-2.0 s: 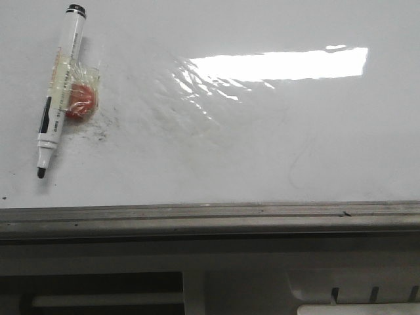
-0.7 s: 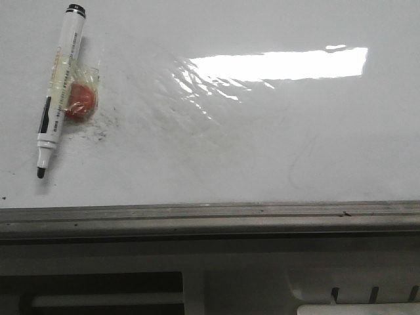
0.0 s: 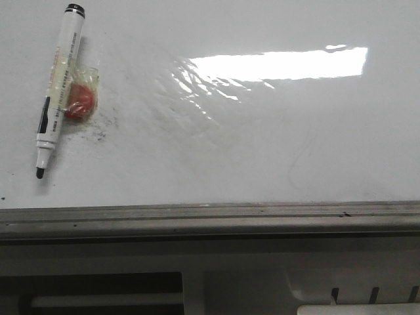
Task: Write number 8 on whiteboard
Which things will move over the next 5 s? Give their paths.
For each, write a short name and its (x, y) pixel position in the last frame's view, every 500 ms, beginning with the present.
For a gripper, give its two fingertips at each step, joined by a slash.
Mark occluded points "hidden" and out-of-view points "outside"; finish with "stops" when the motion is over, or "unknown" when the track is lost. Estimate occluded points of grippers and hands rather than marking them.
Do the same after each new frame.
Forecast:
white marker with taped red magnet: (64, 92) (64, 92) (64, 92) (64, 92) (64, 92) (76, 91) (108, 89) (136, 88) (149, 89) (161, 91) (168, 67)
left gripper: outside outside outside outside outside (78, 122)/(60, 111) (98, 132)/(80, 115) (117, 140)/(100, 117) (133, 139)/(116, 112) (145, 142)/(128, 108) (148, 149)/(131, 108)
right gripper: outside outside outside outside outside outside outside (378, 72)/(393, 98) (232, 70)/(262, 79) (146, 71)/(187, 69) (152, 48)/(194, 45)

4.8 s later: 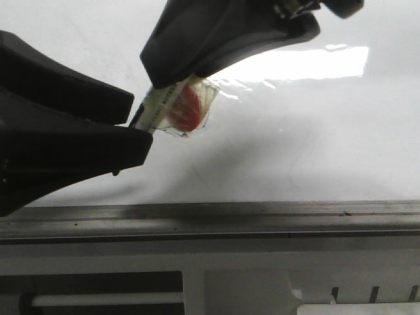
white marker with taped red magnet: (167, 93) (169, 28) (181, 21) (193, 14) (196, 3) (176, 0) (160, 45) (152, 53) (114, 39) (70, 66) (62, 75)
left gripper: (148, 149)/(131, 108) outside outside outside outside outside (138, 97)/(112, 64) (147, 112)/(122, 85) (124, 91)/(97, 74) (88, 112)/(50, 47) outside
right gripper: (149, 73)/(192, 70) (156, 9)/(198, 8) outside outside outside outside (133, 31)/(182, 24) (128, 26)/(177, 20) (109, 25)/(176, 27) (106, 25)/(178, 30) outside

